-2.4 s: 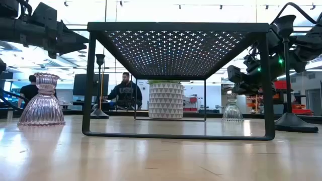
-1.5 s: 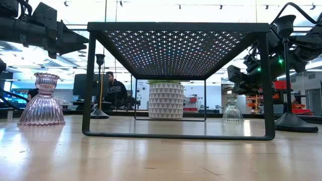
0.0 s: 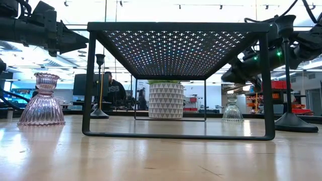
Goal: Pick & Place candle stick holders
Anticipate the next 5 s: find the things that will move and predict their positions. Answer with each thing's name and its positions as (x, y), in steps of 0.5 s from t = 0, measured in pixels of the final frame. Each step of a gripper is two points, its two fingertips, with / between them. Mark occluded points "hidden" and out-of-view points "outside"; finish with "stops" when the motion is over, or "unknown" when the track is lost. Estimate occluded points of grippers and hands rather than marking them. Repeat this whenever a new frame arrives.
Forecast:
robot's right gripper: (220, 77)/(222, 79) (215, 73)/(217, 75) (209, 60)/(212, 72) (213, 49)/(213, 64) (225, 62)/(227, 70) (231, 80)/(234, 87) (231, 84)/(238, 95) (232, 98)/(241, 104) (225, 105)/(235, 109) (222, 105)/(225, 107) (211, 79)/(215, 82)

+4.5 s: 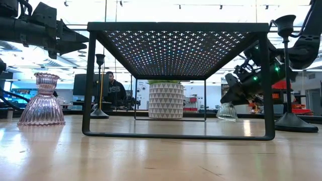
robot's right gripper: (222, 105)/(225, 107) (211, 79)/(215, 82) (204, 26)/(207, 30) (181, 37)/(185, 40) (180, 51)/(184, 54) (180, 53)/(190, 58) (183, 43)/(193, 50) (203, 19)/(208, 30) outside/(282, 9) outside/(314, 4) (305, 28)/(311, 42)

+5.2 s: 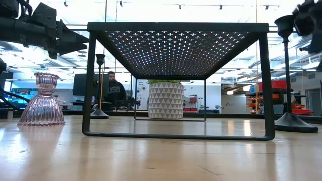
tall black candlestick holder: (292, 75) (292, 75) (289, 75) (275, 77) (249, 40) hidden hidden hidden hidden (171, 2) hidden
robot's left gripper: (87, 47)/(89, 41) (87, 47)/(89, 41) (87, 47)/(89, 41) (87, 47)/(89, 41) (87, 43)/(89, 36) (84, 23)/(84, 13) outside outside outside outside outside
robot's right gripper: (308, 60)/(318, 74) (297, 70)/(304, 80) (275, 63)/(279, 71) (256, 66)/(256, 67) (248, 27)/(248, 27) outside outside outside outside outside outside

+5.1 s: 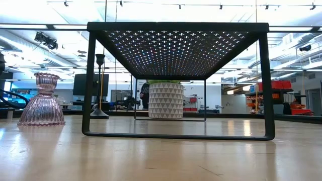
tall black candlestick holder: hidden hidden (151, 3) (141, 14) (148, 25) (157, 35) (161, 38) stops
robot's left gripper: outside outside outside (163, 12)/(163, 12) (158, 26)/(158, 26) (166, 35)/(166, 35) (169, 41)/(169, 40) (169, 41)/(169, 39) (168, 35)/(169, 27) (161, 8)/outside (140, 5)/outside

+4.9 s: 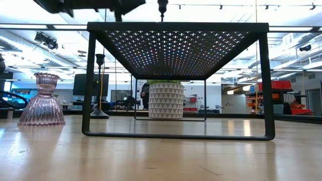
tall black candlestick holder: (100, 86) (100, 86) (100, 86) (100, 86) (100, 86) (99, 86) (99, 86) (111, 66) (121, 18) (143, 10) (164, 16)
robot's left gripper: (145, 1)/outside (96, 35)/(96, 28) (85, 64)/(88, 61) (89, 76)/(93, 73) (92, 73)/(97, 70) (98, 73)/(102, 70) (102, 77)/(102, 77) (113, 57)/(113, 57) outside outside outside

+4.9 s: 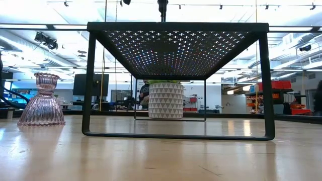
tall black candlestick holder: (164, 15) (163, 20) (161, 23) (159, 24) (158, 24) stops
pink ribbed glass candle holder: (43, 100) (43, 100) (43, 100) (43, 100) (43, 100) (43, 100) (43, 100) (43, 100) (47, 100) (56, 100) (65, 100)
robot's left gripper: outside (169, 2)/(169, 2) (168, 5)/(169, 3) (167, 4)/outside (160, 2)/outside (140, 3)/outside (38, 27)/(33, 18) (32, 64)/(27, 58) (39, 91)/(36, 87) (57, 96)/(56, 93) (66, 90)/(66, 87)

